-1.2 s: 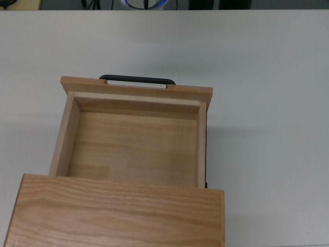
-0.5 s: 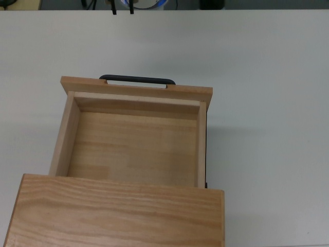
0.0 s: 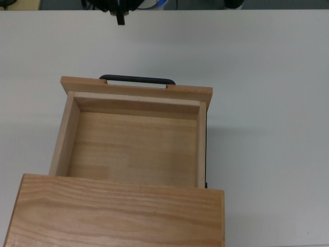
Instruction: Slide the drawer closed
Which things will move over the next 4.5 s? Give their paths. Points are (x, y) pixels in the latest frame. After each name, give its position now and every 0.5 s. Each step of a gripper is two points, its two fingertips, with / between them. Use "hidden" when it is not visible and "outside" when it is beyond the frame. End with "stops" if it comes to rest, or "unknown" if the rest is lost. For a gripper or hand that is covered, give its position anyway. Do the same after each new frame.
wooden drawer with black handle: (133, 135) (133, 135) (132, 146) (128, 174) (123, 207) (120, 228) (119, 238) (119, 240) stops
gripper: (121, 23)/(121, 23) (118, 49)/(118, 49) (122, 84)/(122, 84) (127, 112)/(128, 112) (125, 153)/(125, 153) (122, 176)/(122, 176) (120, 191)/(121, 191) (123, 193)/(123, 193) (125, 184)/(126, 184) (130, 127)/(130, 127)

